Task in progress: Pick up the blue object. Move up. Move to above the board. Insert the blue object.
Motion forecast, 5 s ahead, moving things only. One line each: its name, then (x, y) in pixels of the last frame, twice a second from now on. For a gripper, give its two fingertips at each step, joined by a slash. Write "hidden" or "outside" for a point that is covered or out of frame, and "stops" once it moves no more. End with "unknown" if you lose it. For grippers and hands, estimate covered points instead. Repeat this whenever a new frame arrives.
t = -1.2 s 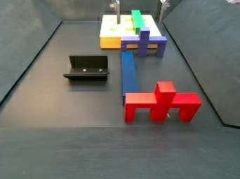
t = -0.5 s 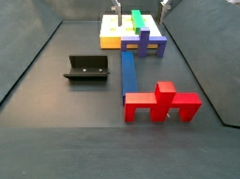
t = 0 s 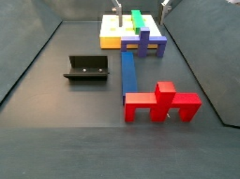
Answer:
blue rectangular bar: (129, 76) (129, 76) (129, 76) (129, 76) (129, 76) (130, 76) (131, 76) (133, 76) (136, 65) (139, 39) (143, 12)
gripper: (121, 24)/(157, 23) (119, 30)/(154, 30) (116, 50)/(147, 52) (110, 66)/(139, 68) (115, 73)/(142, 74) (115, 73)/(142, 74) (123, 73)/(135, 74) (126, 74)/(138, 74) (125, 72)/(138, 73) (126, 60)/(139, 61) (128, 15)/(145, 16)

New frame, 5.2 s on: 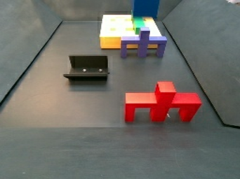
blue rectangular bar: (144, 2) hidden hidden hidden hidden hidden (121, 10) (120, 15) (121, 18) (121, 20) (120, 21)
gripper: outside outside outside outside outside outside (114, 6)/(124, 6) (114, 11)/(123, 11) (115, 15)/(124, 15) (114, 18)/(123, 18) (116, 19)/(125, 19)

